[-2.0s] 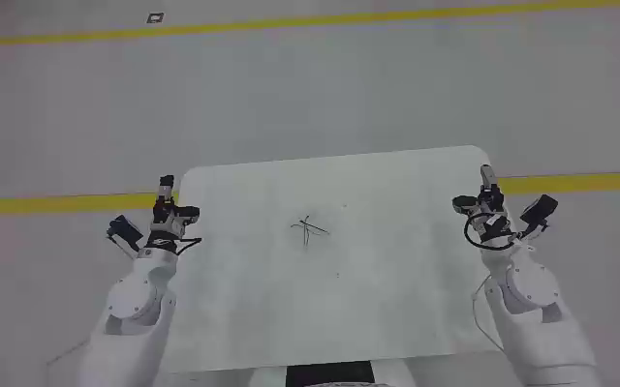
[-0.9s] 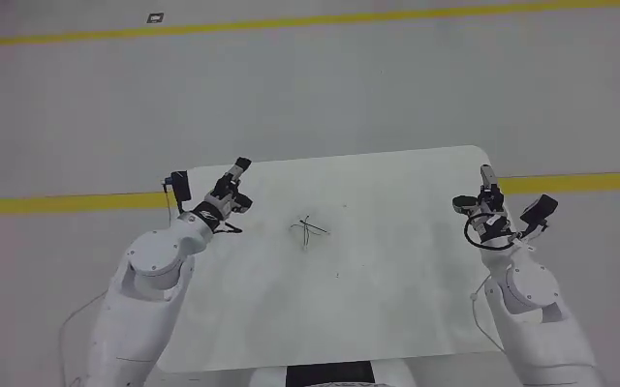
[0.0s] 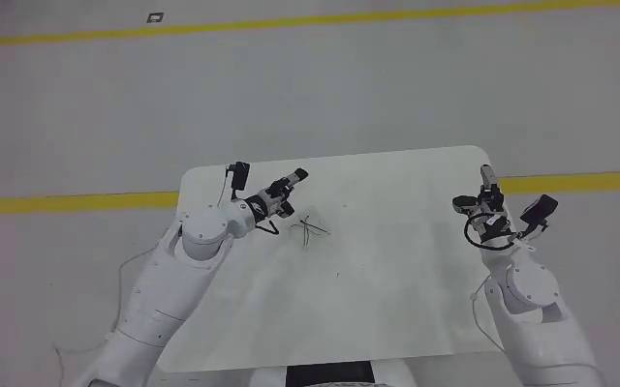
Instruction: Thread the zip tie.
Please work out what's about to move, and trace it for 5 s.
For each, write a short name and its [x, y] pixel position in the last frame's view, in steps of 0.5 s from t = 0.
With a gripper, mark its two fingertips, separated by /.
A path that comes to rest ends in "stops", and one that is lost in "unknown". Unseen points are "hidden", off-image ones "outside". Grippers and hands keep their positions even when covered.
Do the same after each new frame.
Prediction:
robot's left gripper: [286, 205]/[304, 170] [294, 204]/[315, 173] [305, 214]/[340, 193] [290, 217]/[333, 211] [288, 218]/[333, 216] [277, 218]/[325, 223] [280, 216]/[329, 224] [278, 215]/[326, 227] [280, 214]/[329, 223] [283, 216]/[332, 225] [294, 224]/[321, 229]

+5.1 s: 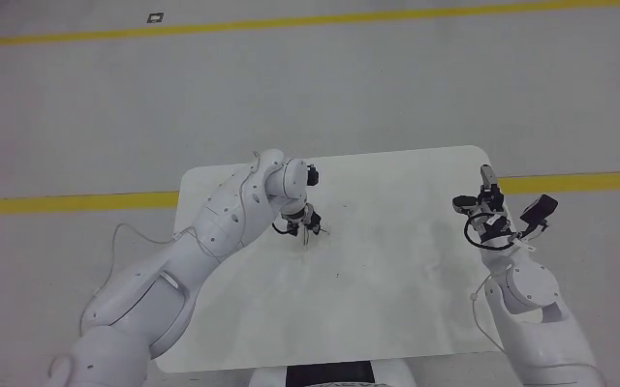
robot's left gripper: [295, 225]/[319, 230] [296, 230]/[315, 234] [301, 228]/[313, 230] [304, 231]/[311, 232] [302, 232]/[311, 233] [297, 232]/[309, 234] stops

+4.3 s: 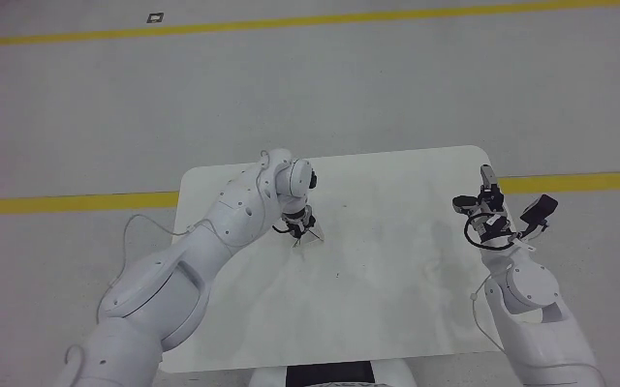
black zip tie: [303, 230] [303, 230] [303, 230] [303, 230] [304, 229] [305, 227] [306, 225] [304, 218] [302, 210] [286, 201] [267, 204]
robot's left gripper: [302, 230]/[303, 230] [300, 231]/[303, 231] [298, 231]/[305, 232] [296, 230]/[311, 234] [299, 230]/[310, 233] [304, 232]/[304, 232] [304, 220]/[304, 220] [308, 213]/[308, 213] [306, 211]/[306, 211] [286, 199]/[286, 199] [271, 205]/[271, 205]

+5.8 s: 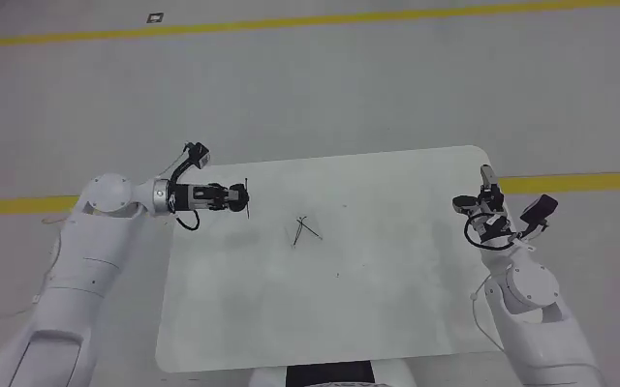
black zip tie: [247, 197] [247, 197] [255, 201] [249, 203] [246, 200] [243, 196] [254, 198] [260, 199] [263, 200] [267, 202] [269, 203]
robot's left gripper: [249, 196]/[249, 196] [249, 196]/[249, 196] [257, 200]/[257, 200] [249, 200]/[250, 200] [253, 200]/[254, 200] [247, 195]/[247, 196] [254, 196]/[255, 197] [262, 195]/[263, 196] [270, 197]/[270, 198] stops
robot's right gripper: [488, 163]/[460, 198] [488, 163]/[460, 198] [483, 155]/[456, 189] [428, 140]/[416, 170] [410, 145]/[404, 173] [352, 159]/[358, 186] [334, 171]/[346, 198] [306, 178]/[327, 208] [291, 182]/[311, 221] [290, 180]/[306, 223] [288, 178]/[300, 224]

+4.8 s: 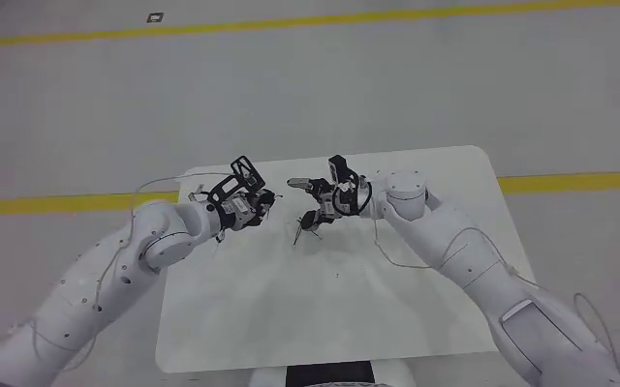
black zip tie: [269, 203] [269, 203] [269, 203] [269, 203] [270, 203] [270, 202] [280, 195] [288, 189] [299, 179] [298, 184] [294, 191]
robot's left gripper: [272, 199]/[273, 200] [272, 199]/[273, 200] [272, 199]/[273, 200] [272, 199]/[273, 200] [272, 199]/[273, 200] [272, 199]/[273, 200] [270, 195]/[276, 204] [251, 179]/[284, 224] [224, 189]/[253, 198] [227, 200]/[230, 180] [235, 206]/[231, 183]
robot's right gripper: [289, 179]/[303, 224] [285, 177]/[296, 218] [282, 191]/[287, 208] [280, 190]/[285, 205] [279, 192]/[282, 202] [279, 197]/[279, 197] [284, 193]/[284, 194] [293, 188]/[293, 188] [302, 180]/[302, 180] [298, 184]/[298, 184] [294, 191]/[294, 192]

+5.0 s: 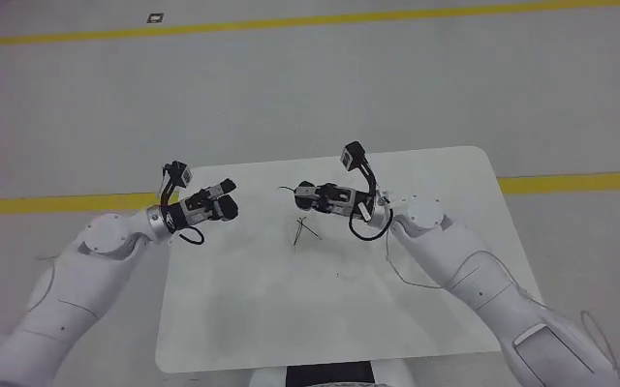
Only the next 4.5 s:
black zip tie: [294, 191] [277, 200] [261, 208] [258, 212] [256, 216] [254, 220] [255, 226] stops
robot's left gripper: [235, 206]/[231, 183] [246, 218]/[226, 189] [255, 220]/[226, 190] [257, 228]/[234, 196] [258, 231]/[233, 200] [262, 233]/[237, 201] [261, 226]/[247, 209] [259, 229]/[251, 218] [259, 231]/[255, 225] [257, 230]/[256, 228]
robot's right gripper: [294, 191]/[294, 192] [280, 202]/[280, 202] [265, 211]/[265, 211] [260, 223]/[260, 223] [259, 222]/[259, 222] [254, 226]/[254, 226] [256, 230]/[256, 230] stops

